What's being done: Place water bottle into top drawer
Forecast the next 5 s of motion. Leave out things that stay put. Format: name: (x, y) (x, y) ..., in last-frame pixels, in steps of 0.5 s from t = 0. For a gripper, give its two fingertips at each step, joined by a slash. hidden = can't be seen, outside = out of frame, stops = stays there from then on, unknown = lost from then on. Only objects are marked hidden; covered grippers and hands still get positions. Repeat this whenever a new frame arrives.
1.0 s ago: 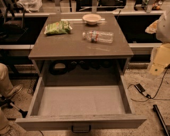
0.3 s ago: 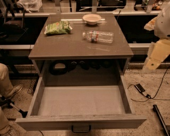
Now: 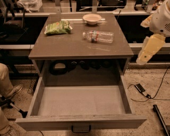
robot gripper: (140, 63)/(141, 24) (125, 55)/(134, 23) (116, 50)/(128, 22) (110, 48)/(122, 21) (104, 46)/(115, 21) (99, 44)/(109, 21) (94, 44)/(105, 22) (91, 44)/(100, 23) (87, 46)/(95, 25) (89, 45)/(95, 28) (91, 43)/(96, 32)

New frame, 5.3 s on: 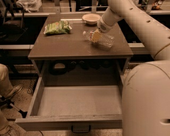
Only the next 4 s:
clear plastic water bottle: (99, 38) (104, 44) (105, 46) (110, 54) (110, 63) (109, 74) (104, 79) (97, 83) (93, 84)
robot gripper: (93, 42)/(96, 34) (97, 48)/(101, 39) (98, 50)/(102, 40) (103, 58)/(106, 48) (103, 67)/(107, 57) (102, 77)/(106, 67) (97, 82)/(101, 73) (91, 85)/(94, 77) (87, 87)/(90, 78)

